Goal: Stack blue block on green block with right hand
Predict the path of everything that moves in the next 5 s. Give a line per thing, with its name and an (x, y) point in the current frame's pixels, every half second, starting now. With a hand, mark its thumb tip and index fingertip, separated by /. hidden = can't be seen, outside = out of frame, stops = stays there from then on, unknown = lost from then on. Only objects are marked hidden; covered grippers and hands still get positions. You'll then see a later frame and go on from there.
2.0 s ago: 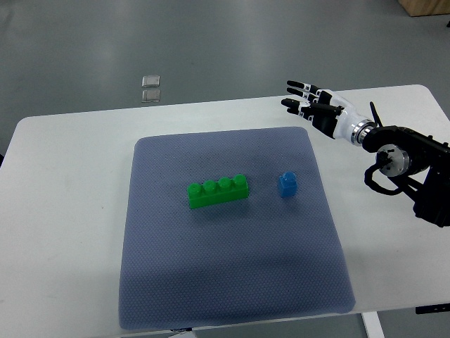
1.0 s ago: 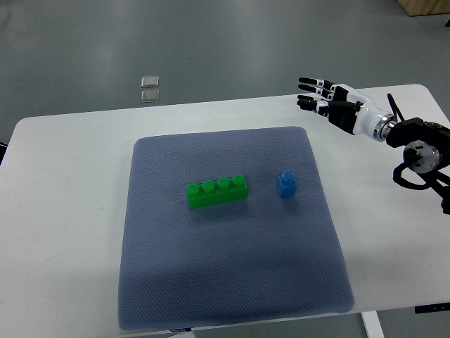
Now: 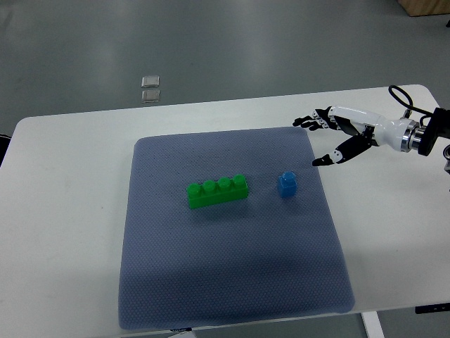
blue block: (288, 184) (288, 184) (288, 184) (287, 184) (285, 179) (283, 169) (251, 170) (224, 170) (223, 171) (222, 175) (221, 179)
five-fingered robot hand: (313, 163)/(293, 125) (300, 187)/(281, 151) (293, 197)/(274, 164) (291, 196)/(272, 170) (288, 188)/(269, 167) (285, 177)/(267, 158) (253, 179)/(234, 160) (227, 179)/(206, 159) (227, 180)/(206, 160) (226, 183)/(206, 164) (226, 187)/(205, 168)

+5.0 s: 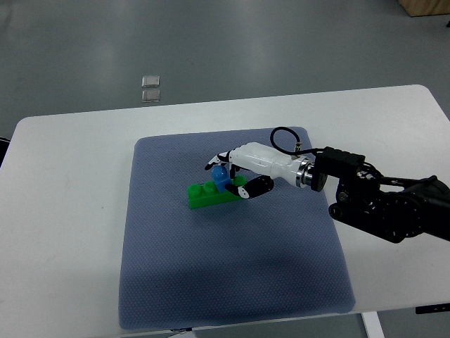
five-fingered robot hand: (226, 187)/(205, 168) (223, 189)/(203, 172) (221, 192)/(201, 175) (222, 194)/(201, 176) (224, 195)/(202, 176) (225, 196)/(202, 175) (225, 197)/(201, 176) (224, 198)/(201, 177) (228, 199)/(200, 167) (226, 187)/(198, 152) (227, 159)/(204, 118)

